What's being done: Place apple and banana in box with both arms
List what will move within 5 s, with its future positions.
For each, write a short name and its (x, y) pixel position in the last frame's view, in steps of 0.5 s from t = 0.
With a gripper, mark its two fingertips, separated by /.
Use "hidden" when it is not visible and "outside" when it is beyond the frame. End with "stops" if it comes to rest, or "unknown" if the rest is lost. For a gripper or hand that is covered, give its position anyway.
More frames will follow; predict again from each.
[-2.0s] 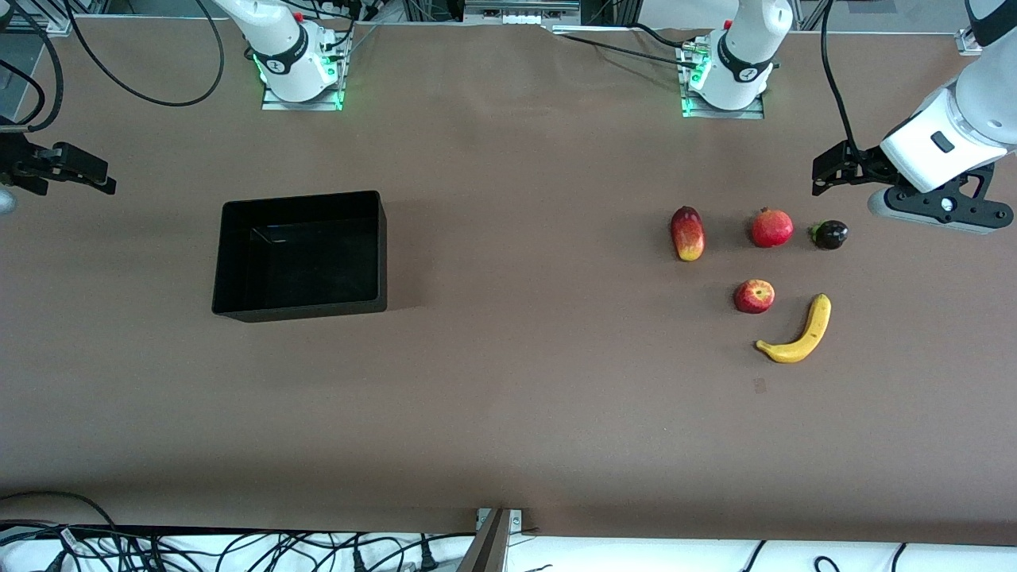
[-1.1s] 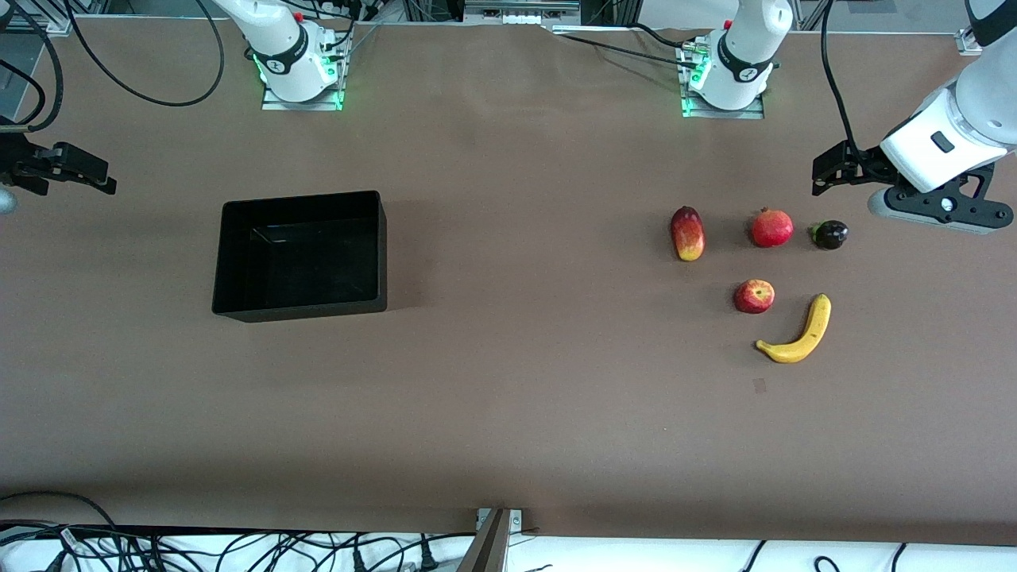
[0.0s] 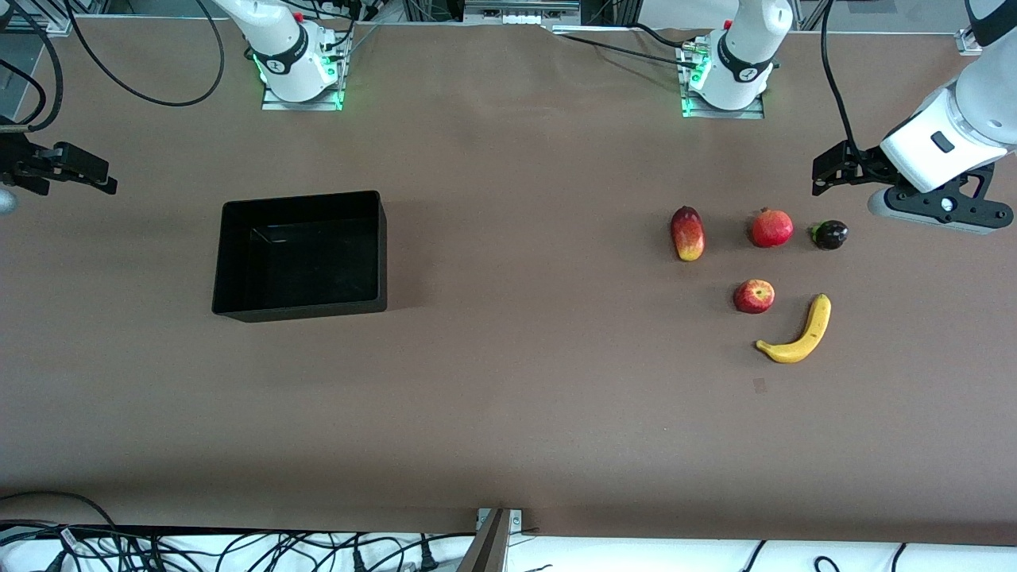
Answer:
black box: (300, 256) (300, 256) (300, 256) (300, 256) (300, 256) (299, 258) (298, 261) (329, 260) (406, 254) (532, 248) (589, 261)
robot's right gripper: (50, 189)/(112, 188) (50, 188)/(112, 188) (79, 203)/(136, 202) (160, 245)/(206, 245) (201, 251)/(242, 251) (217, 248)/(248, 248) (232, 248)/(235, 248) (222, 245)/(224, 245) (316, 245)/(318, 245) (453, 233)/(456, 233) (503, 248)/(506, 248)

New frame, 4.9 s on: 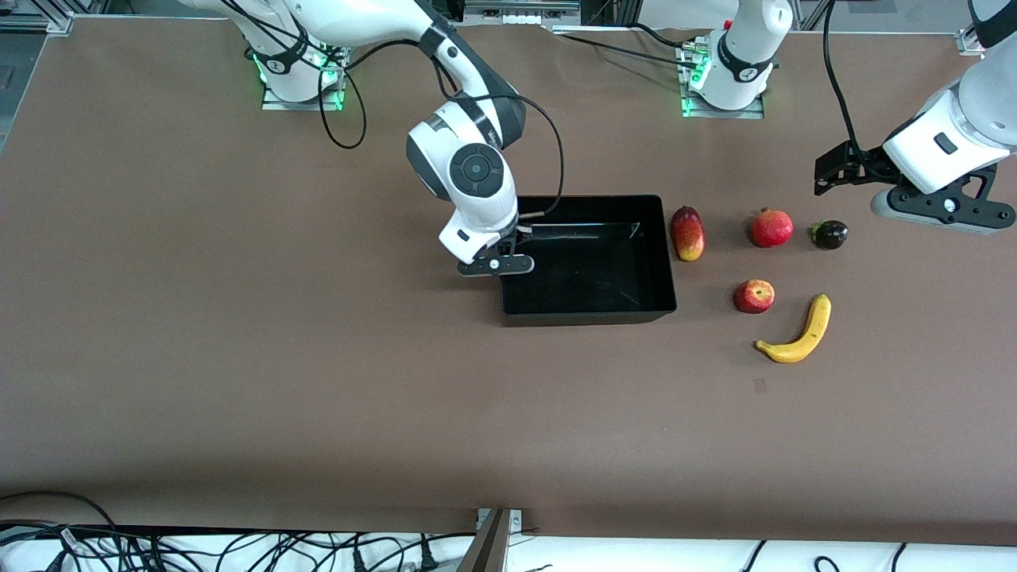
small red apple: (755, 296) (755, 296) (755, 296) (755, 296) (755, 296) (755, 296) (755, 296) (755, 296) (735, 280) (663, 249) (591, 238)
robot's left gripper: (819, 189)/(881, 200) (819, 189)/(882, 200) (816, 188)/(879, 200) (804, 192)/(866, 204) (767, 241)/(818, 257) (743, 265)/(785, 283) (738, 272)/(774, 292) (736, 279)/(763, 294) (742, 273)/(768, 288) (651, 230)/(678, 245) (563, 217)/(591, 227)
robot's right gripper: (499, 247)/(502, 247) (509, 247)/(511, 247) (507, 247)/(529, 247) (438, 248)/(488, 254) (240, 244)/(297, 256) (135, 222)/(196, 232) (140, 222)/(200, 232) (131, 224)/(189, 234) (75, 222)/(135, 229) (72, 201)/(126, 209) (73, 196)/(128, 203)

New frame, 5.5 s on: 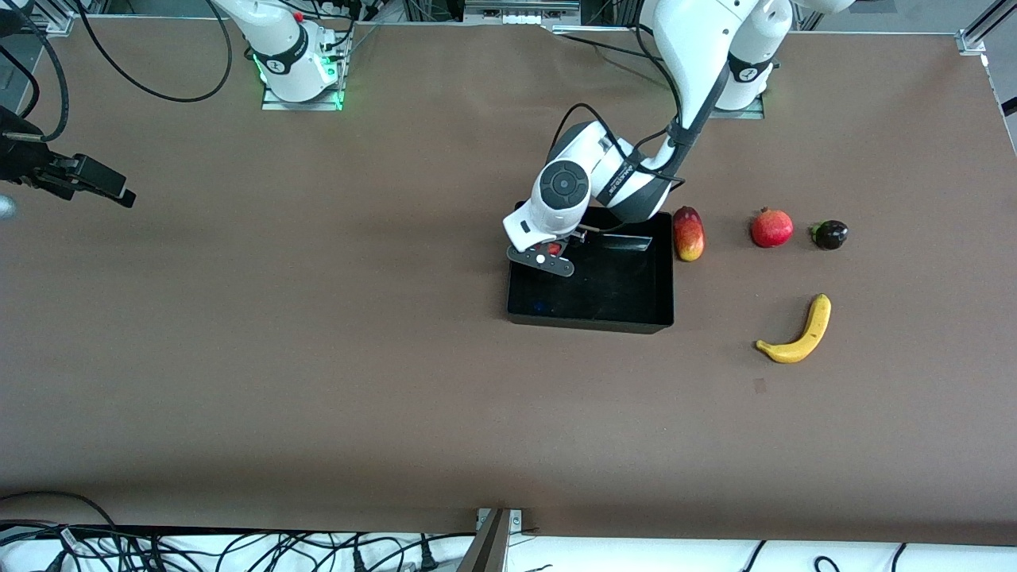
yellow banana: (803, 335) (803, 335) (803, 335) (803, 335) (803, 335) (803, 335) (801, 335) (801, 323) (733, 296) (659, 268) (627, 262)
robot's left gripper: (534, 233)/(560, 241) (530, 235)/(566, 245) (578, 241)/(622, 253) (705, 274)/(746, 295) (768, 298)/(804, 327) (788, 314)/(817, 348) (790, 315)/(818, 348) (796, 324)/(806, 335) (751, 290)/(760, 303) (656, 259)/(668, 271) (623, 255)/(634, 266)

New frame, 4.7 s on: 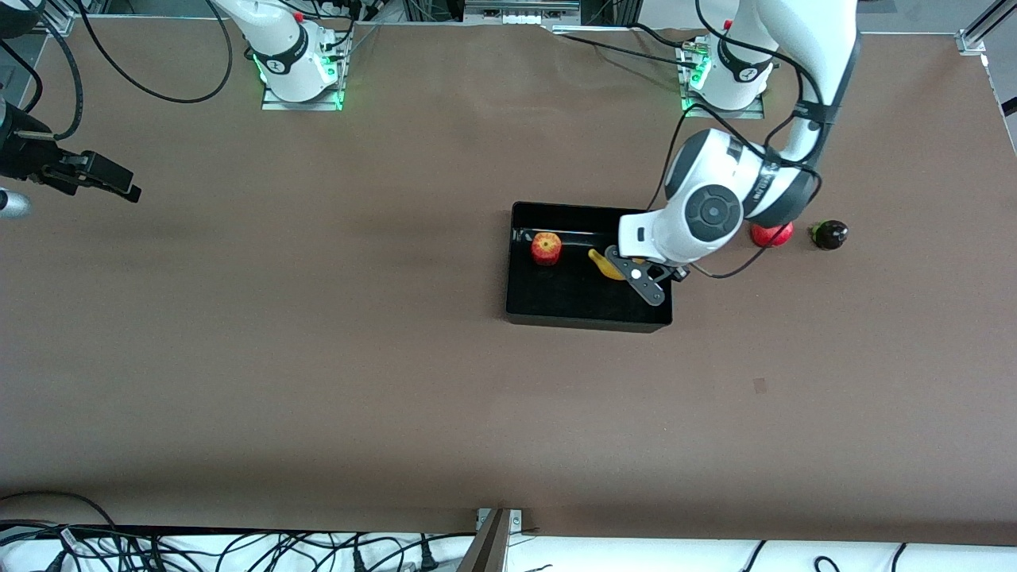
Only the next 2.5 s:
yellow banana: (637, 259) (620, 264) stops
robot's left gripper: (639, 252)/(650, 263) (621, 259)/(631, 270) (616, 258)/(635, 275) (619, 256)/(655, 286) (745, 207)/(796, 235) (832, 170)/(893, 185)

